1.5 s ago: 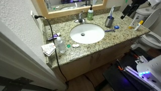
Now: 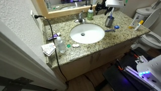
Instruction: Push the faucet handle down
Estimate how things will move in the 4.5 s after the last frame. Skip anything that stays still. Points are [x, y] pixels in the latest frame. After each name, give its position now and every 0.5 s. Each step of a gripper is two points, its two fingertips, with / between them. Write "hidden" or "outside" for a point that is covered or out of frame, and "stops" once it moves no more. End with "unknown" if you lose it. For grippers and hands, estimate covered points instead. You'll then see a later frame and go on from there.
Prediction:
black robot gripper: [96, 14]/[105, 15] [91, 11]/[99, 11] [85, 7]/[94, 7] [82, 9]/[90, 10] [79, 11]/[87, 13] [80, 12]/[85, 13] [80, 12]/[84, 13] [80, 13]/[83, 13] [81, 16]/[83, 16] [81, 17]/[83, 17]

